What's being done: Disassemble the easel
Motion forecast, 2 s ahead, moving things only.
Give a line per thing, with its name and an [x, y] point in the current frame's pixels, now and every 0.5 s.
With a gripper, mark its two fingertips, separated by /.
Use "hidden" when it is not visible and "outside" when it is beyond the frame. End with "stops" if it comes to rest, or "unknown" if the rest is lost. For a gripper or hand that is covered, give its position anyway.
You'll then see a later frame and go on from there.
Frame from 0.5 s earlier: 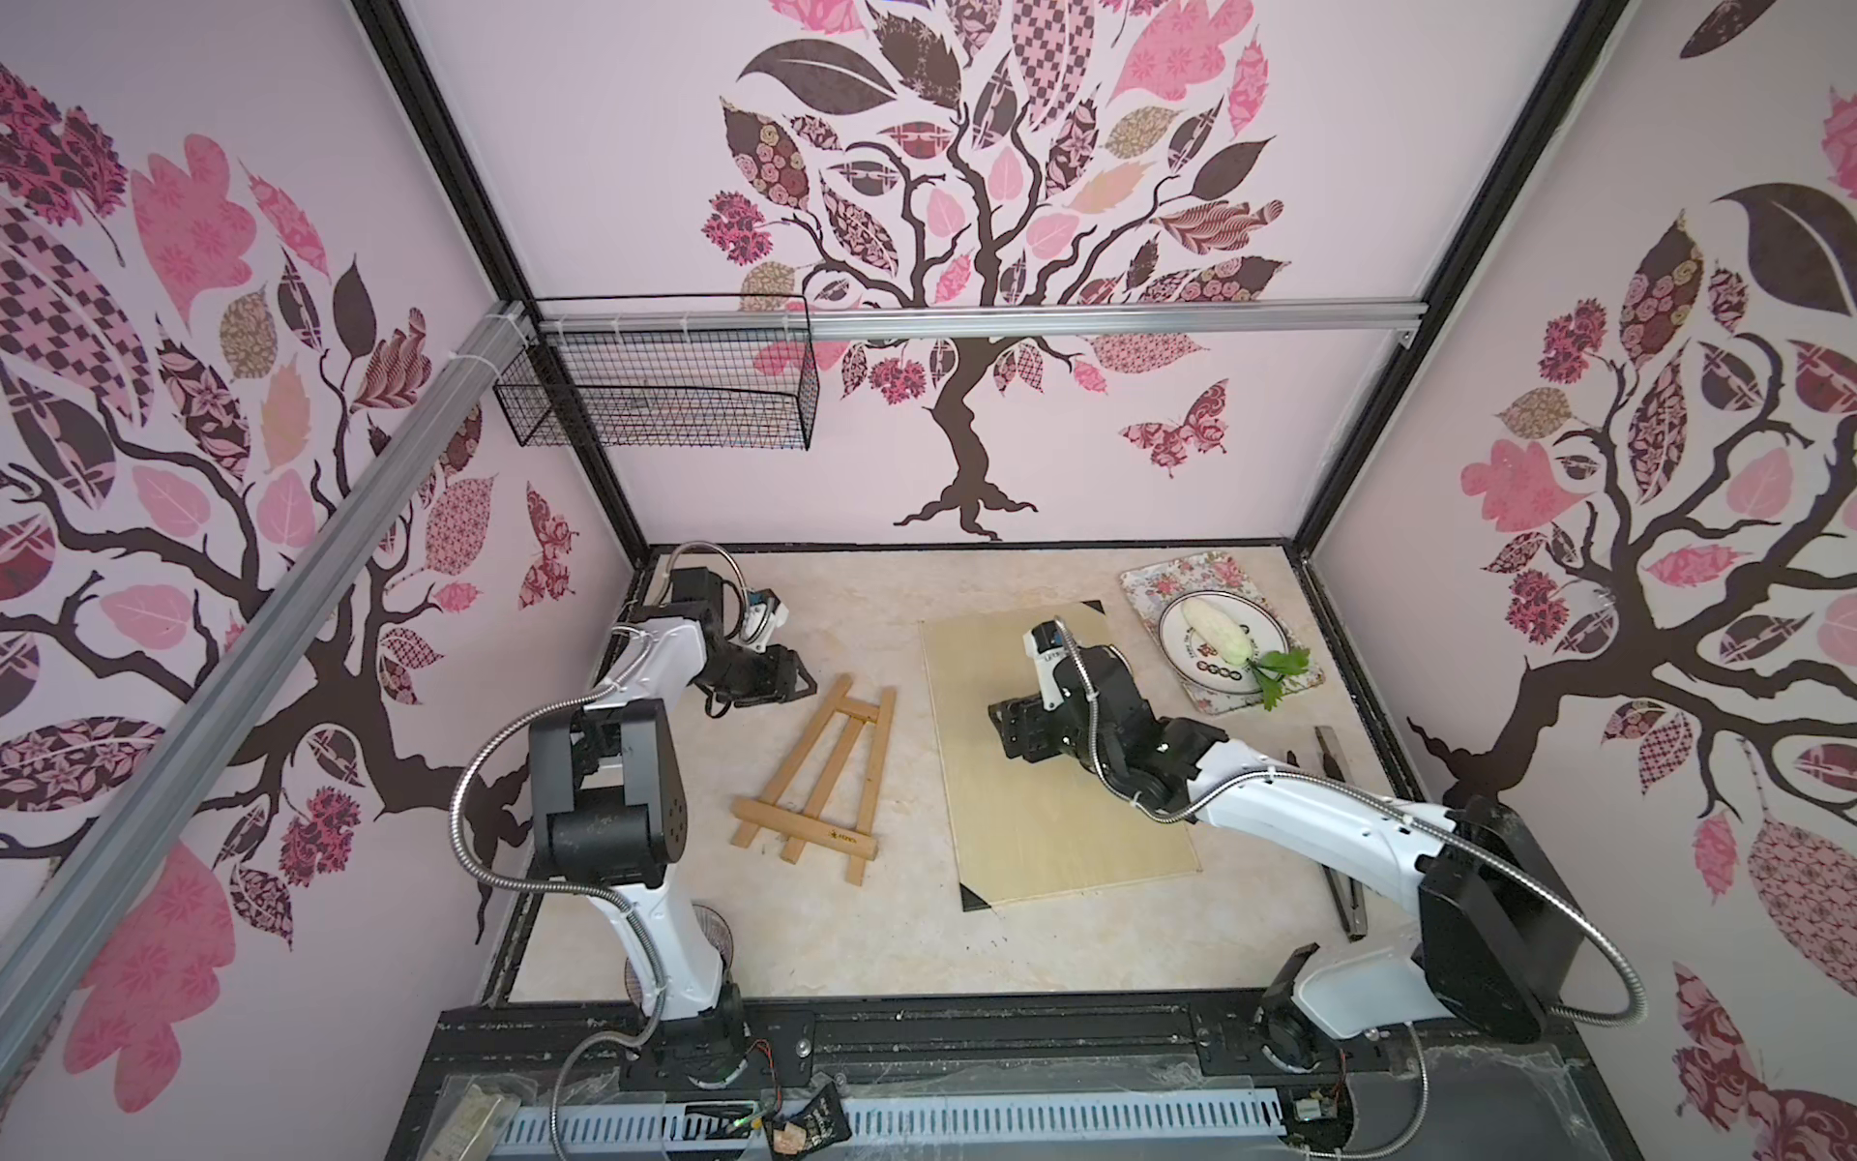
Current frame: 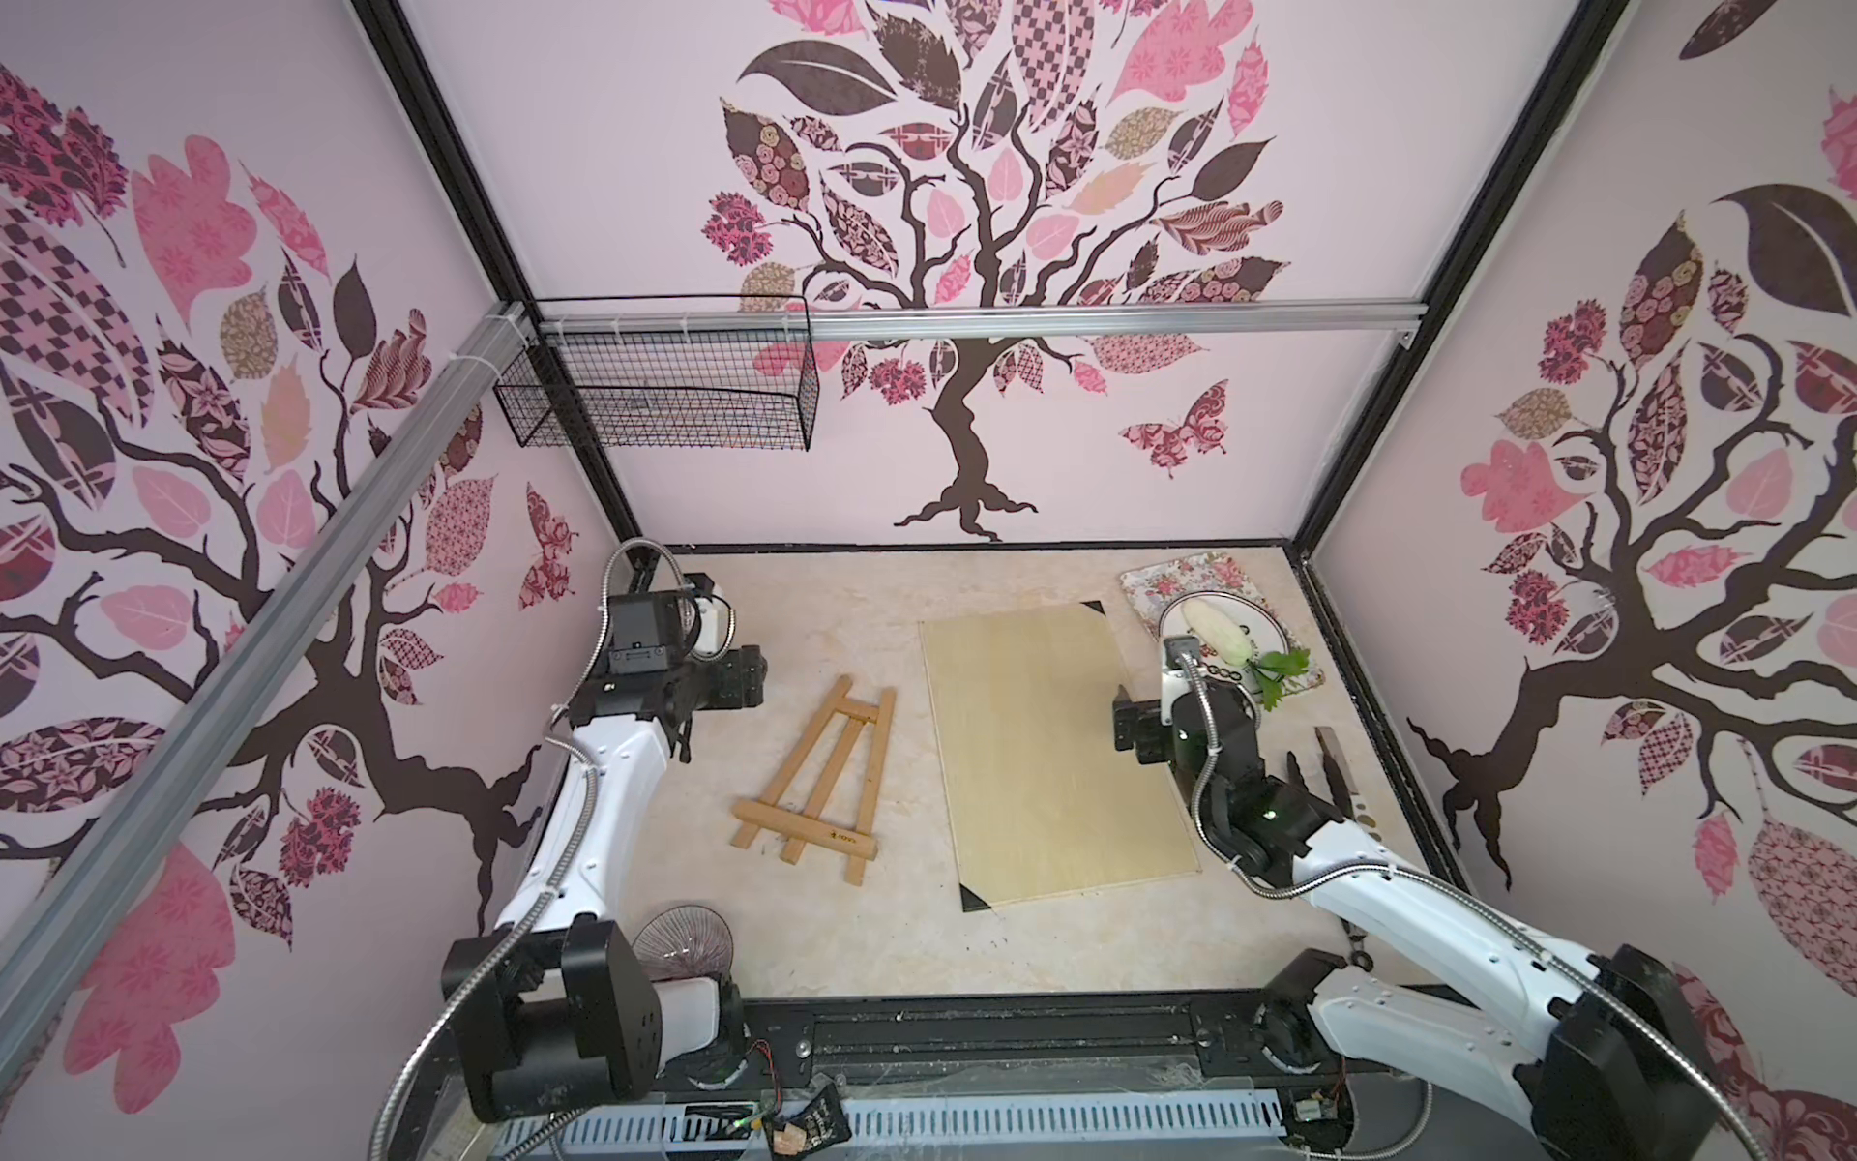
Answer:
robot's left gripper: [705, 666]/[763, 664] [661, 709]/[732, 689] [665, 736]/[734, 713] [692, 713]/[760, 698] [701, 704]/[769, 693]
robot's right gripper: [1123, 687]/[1201, 676] [1194, 720]/[1272, 726] [1194, 700]/[1270, 708] [1194, 695]/[1267, 703] [1194, 684]/[1266, 693]

